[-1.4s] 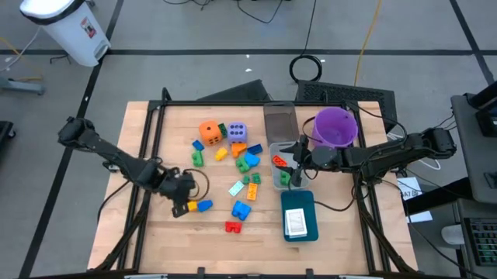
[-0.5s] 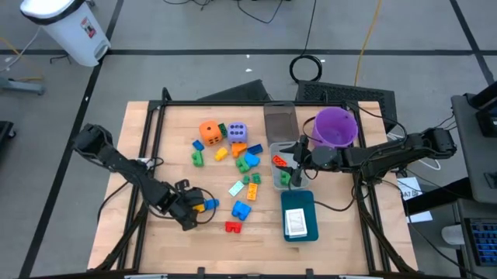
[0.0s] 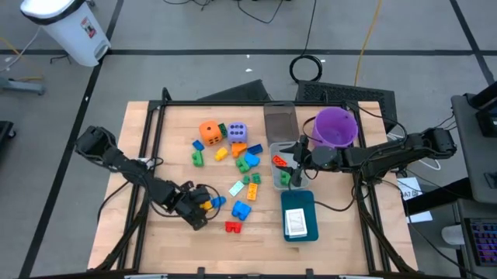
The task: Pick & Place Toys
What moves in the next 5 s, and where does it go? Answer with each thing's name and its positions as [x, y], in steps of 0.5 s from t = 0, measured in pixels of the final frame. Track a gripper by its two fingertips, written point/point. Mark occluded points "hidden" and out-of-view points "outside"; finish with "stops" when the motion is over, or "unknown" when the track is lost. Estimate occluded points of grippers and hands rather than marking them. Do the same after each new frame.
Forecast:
yellow block: [206, 205] [212, 199] [218, 194] [228, 185] [253, 170] [256, 174] [256, 174] [267, 170] [287, 160] [293, 155] [290, 155]
robot's left gripper: [199, 203]/[202, 211] [200, 197]/[206, 209] [204, 199]/[206, 205] [230, 179]/[232, 186] [256, 169]/[257, 176] [257, 171]/[258, 179] [257, 171]/[258, 180] [254, 168]/[256, 181] [252, 169]/[254, 182] [252, 169]/[254, 182] [245, 171]/[248, 182]
robot's right gripper: [276, 165]/[279, 152] [276, 165]/[279, 152] [276, 164]/[279, 151] [273, 160]/[276, 146] [268, 170]/[268, 156] [259, 182]/[257, 164] [257, 178]/[256, 169] [265, 173]/[264, 167] [288, 166]/[289, 161] [289, 159]/[292, 152] [285, 159]/[290, 148]

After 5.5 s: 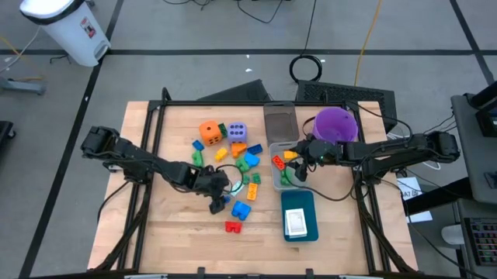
small blue block: [222, 200] [222, 200] [223, 201] [235, 182] [248, 157] [256, 164] [257, 165] [258, 168] stops
robot's left gripper: [224, 186]/[228, 201] [220, 193]/[223, 209] [220, 199]/[221, 209] [235, 180]/[236, 186] [249, 156]/[251, 163] [254, 162]/[255, 169] [255, 164]/[256, 170] [256, 167]/[257, 174] stops
robot's right gripper: [285, 162]/[289, 151] [285, 162]/[289, 151] [283, 161]/[288, 150] [282, 159]/[286, 148] [282, 160]/[285, 148] [274, 159]/[277, 147] [263, 167]/[265, 154] [258, 172]/[258, 158] [261, 179]/[258, 165] [260, 179]/[258, 166] [260, 175]/[259, 170]

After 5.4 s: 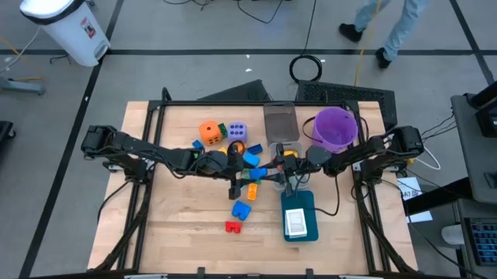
small blue block: [258, 173] [271, 165] [287, 159] [285, 154] stops
green block: hidden hidden hidden hidden hidden hidden [197, 158] [202, 158] [212, 157] [222, 156] [240, 164]
robot's left gripper: [256, 167]/[257, 180] [247, 161]/[248, 178] [250, 161]/[252, 177] [251, 160]/[253, 176] [251, 161]/[253, 177] [223, 147]/[231, 159] [191, 151]/[204, 154] [191, 157]/[203, 161] [189, 164]/[198, 168] [214, 157]/[218, 162] [246, 164]/[246, 172]
robot's right gripper: [260, 175]/[259, 170] [272, 168]/[272, 163] [287, 161]/[288, 156] [281, 155]/[283, 150] [280, 155]/[284, 145] [280, 159]/[284, 148] [279, 159]/[283, 148] [279, 158]/[283, 147] [279, 158]/[283, 147] [276, 157]/[280, 146] [265, 165]/[266, 152]

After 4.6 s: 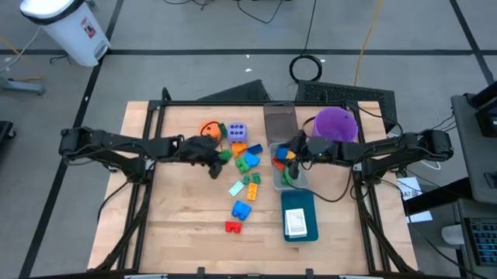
green block: [224, 156] [244, 165] [252, 168] [257, 169] [259, 169] [266, 167] [287, 163] [285, 168] [280, 172] stops
robot's left gripper: [224, 156]/[228, 161] [248, 164]/[249, 173] [259, 167]/[260, 176] [262, 167]/[262, 176] [262, 166]/[263, 176] [260, 168]/[261, 180] [257, 166]/[259, 182] [257, 165]/[259, 181] [257, 187]/[254, 203] [232, 213]/[227, 231] [233, 220]/[229, 236]
robot's right gripper: [275, 158]/[278, 147] [262, 167]/[263, 154] [260, 176]/[259, 160] [258, 173]/[258, 163] [257, 172]/[257, 165] [263, 169]/[263, 162] [281, 165]/[283, 158] [282, 171]/[283, 162] [279, 172]/[282, 159] stops

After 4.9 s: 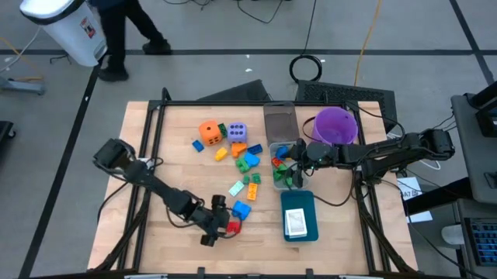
red arch block: [233, 227] [233, 225] [235, 211] [240, 186] [244, 184] [247, 183] [248, 181] [253, 177] [260, 173] [272, 167] [290, 158]
robot's left gripper: [231, 217]/[227, 233] [234, 225]/[231, 234] [232, 220]/[232, 221] [241, 189]/[241, 190] [248, 187]/[248, 189] [249, 185]/[249, 186] [249, 185]/[249, 186] [250, 183]/[250, 184] [249, 180]/[250, 187] [249, 177]/[250, 192] [249, 177]/[250, 191]
robot's right gripper: [277, 170]/[279, 157] [277, 170]/[279, 157] [276, 170]/[279, 157] [271, 166]/[273, 152] [259, 177]/[259, 161] [248, 186]/[246, 171] [248, 187]/[246, 172] [244, 186]/[243, 177] [246, 184]/[245, 179] [268, 169]/[269, 164] [288, 163]/[290, 158]

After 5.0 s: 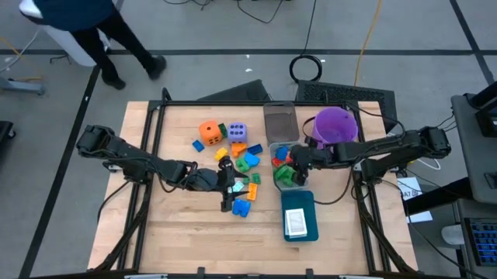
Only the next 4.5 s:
red arch block: [290, 158] [293, 163] [292, 164] [292, 164] [292, 164] [292, 164] [292, 164] [294, 167] [295, 168] hidden
large blue block: [241, 208] [241, 208] [241, 208] [245, 206] [247, 207] [246, 207] [249, 191] [248, 180] [246, 174] [246, 174]
robot's left gripper: [249, 177]/[250, 191] [249, 177]/[250, 191] [248, 187]/[247, 201] [246, 198]/[245, 212] [245, 199]/[244, 213] [247, 202]/[247, 210] [251, 190]/[250, 199] [247, 167]/[249, 176] stops
robot's right gripper: [288, 163]/[290, 158] [288, 165]/[291, 158] [283, 166]/[287, 155] [283, 166]/[287, 155] [283, 166]/[287, 155] [283, 166]/[287, 155] [281, 165]/[285, 154] [271, 160]/[275, 149] [262, 169]/[264, 156] [251, 176]/[251, 162]

